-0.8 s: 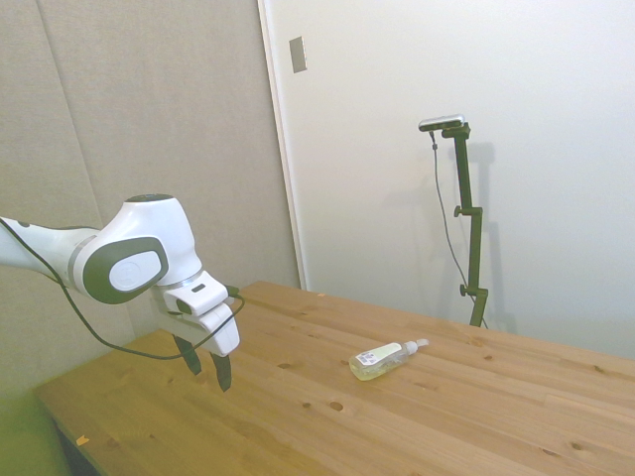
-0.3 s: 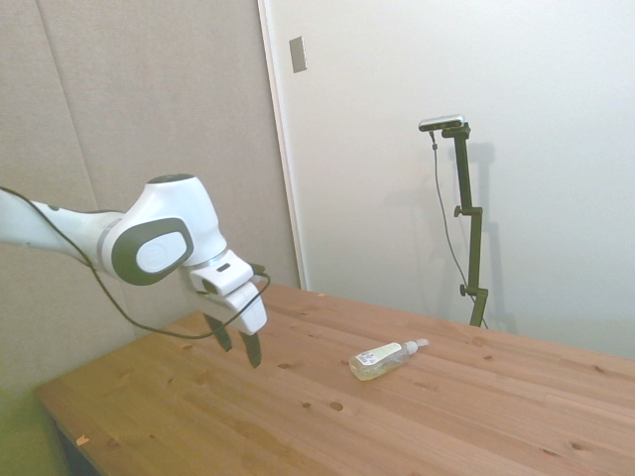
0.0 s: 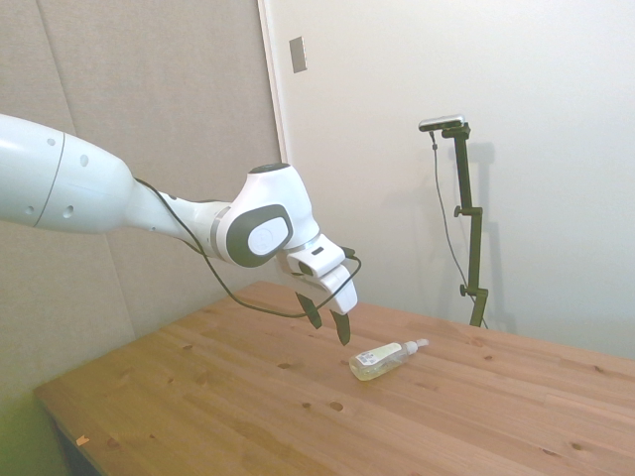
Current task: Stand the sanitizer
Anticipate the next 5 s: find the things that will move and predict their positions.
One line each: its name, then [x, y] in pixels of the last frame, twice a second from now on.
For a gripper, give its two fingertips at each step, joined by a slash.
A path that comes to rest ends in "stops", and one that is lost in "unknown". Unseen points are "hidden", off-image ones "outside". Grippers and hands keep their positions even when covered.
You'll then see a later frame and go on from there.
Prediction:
clear sanitizer pump bottle: [383, 360] [383, 360] [383, 360] [383, 360] [383, 360] [383, 360] [383, 360] [405, 332] [395, 311] [395, 316] [395, 317]
gripper: [314, 342]/[289, 327] [386, 322]/[362, 307] [418, 334]/[395, 320] [418, 348]/[396, 334] [420, 357]/[398, 341] [418, 355]/[403, 344] [413, 350]/[408, 346] [423, 302]/[418, 300] [407, 285]/[403, 282] [404, 290]/[400, 288] [402, 284]/[399, 282]

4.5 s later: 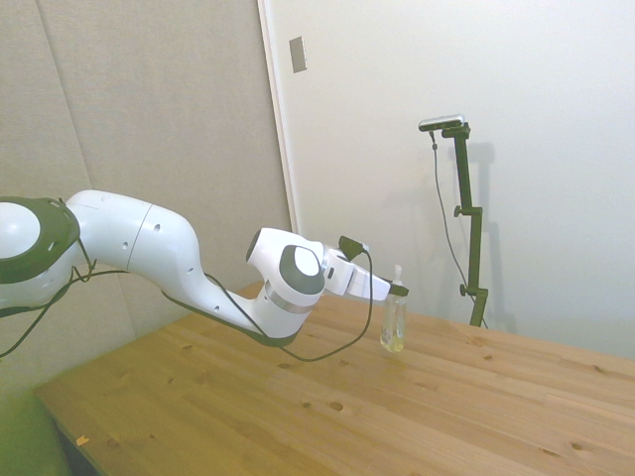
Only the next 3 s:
gripper: [404, 290]/[400, 288] [402, 284]/[399, 282] [403, 290]/[399, 288] [403, 292]/[399, 290] [407, 296]/[395, 288] [392, 294]/[373, 282] [351, 304]/[329, 292]

